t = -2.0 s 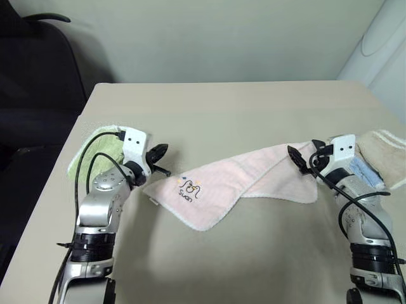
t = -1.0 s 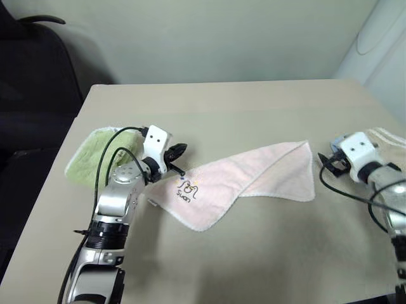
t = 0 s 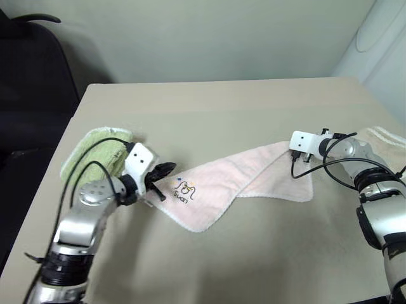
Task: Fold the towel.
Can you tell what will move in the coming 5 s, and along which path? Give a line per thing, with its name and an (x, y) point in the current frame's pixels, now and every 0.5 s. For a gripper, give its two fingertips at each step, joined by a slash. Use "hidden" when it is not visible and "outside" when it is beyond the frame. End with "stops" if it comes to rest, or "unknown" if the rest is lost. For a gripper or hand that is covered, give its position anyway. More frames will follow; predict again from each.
pink towel: (236, 181) (233, 181) (232, 181) (233, 180) (244, 172) (249, 96) (245, 156) (240, 167) stops
left gripper: (174, 163)/(176, 165) (199, 191)/(197, 224) (204, 218)/(200, 239) (200, 219)/(200, 222) (201, 165)/(201, 168) (172, 34)/(174, 37) (167, 149)/(168, 152) (163, 155)/(164, 157) (158, 155)/(170, 163) (151, 130)/(171, 142) (173, 155)/(187, 172)
right gripper: (292, 153)/(301, 143) (288, 146)/(291, 144) (287, 148)/(289, 146) (295, 146)/(298, 144) (308, 139)/(310, 137) (351, 87)/(353, 84) (341, 159)/(343, 155) (318, 146)/(320, 141) (299, 147)/(308, 137) (327, 139)/(354, 132) (312, 142)/(330, 149)

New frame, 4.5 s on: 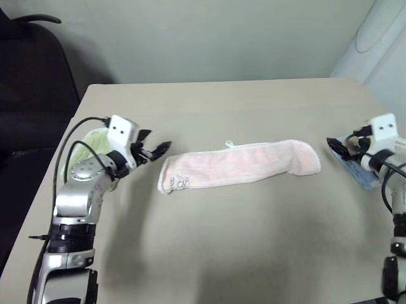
pink towel: (239, 165) (239, 165) (239, 165) (236, 165) (233, 165) (232, 166) (231, 166) (227, 168) (223, 169) (219, 168) (217, 165)
left gripper: (151, 130)/(171, 142) (173, 155)/(187, 172) (195, 179)/(202, 202) (193, 185)/(201, 209) (194, 191)/(202, 215) (181, 169)/(195, 185) (181, 181)/(195, 186) (180, 185)/(193, 183) (179, 187)/(191, 176) (175, 178)/(183, 168) (169, 164)/(172, 160)
right gripper: (327, 139)/(354, 132) (312, 142)/(330, 149) (297, 146)/(306, 165) (285, 152)/(290, 162) (267, 155)/(269, 158) (243, 176)/(253, 159) (264, 153)/(267, 151) (252, 159)/(255, 157) (242, 159)/(245, 158) (240, 161)/(243, 160) (241, 164)/(244, 163)

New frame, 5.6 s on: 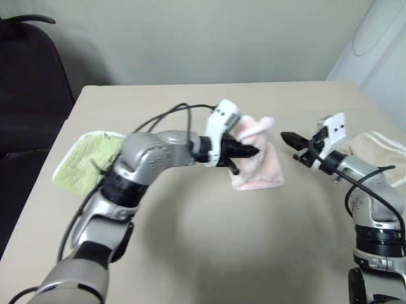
pink towel: (255, 156) (264, 166) (270, 168) (270, 168) (270, 168) (273, 168) (279, 168) (280, 162) (231, 137) (97, 135) (91, 138)
left gripper: (258, 153)/(259, 150) (274, 163)/(280, 166) (270, 151)/(284, 163) (254, 162)/(257, 164) (242, 137)/(244, 135) (239, 159)/(242, 156) (261, 172)/(266, 168) (265, 166)/(268, 163) (217, 138)/(220, 134) (95, 146)/(95, 139) (93, 162)/(96, 149)
right gripper: (281, 134)/(283, 132) (309, 131)/(311, 128) (298, 141)/(300, 139) (264, 165)/(265, 163) (275, 152)/(277, 150) (281, 147)/(290, 142) (276, 145)/(299, 135) (281, 138)/(305, 129) (293, 120)/(319, 115) (284, 124)/(310, 119) (268, 124)/(292, 118)

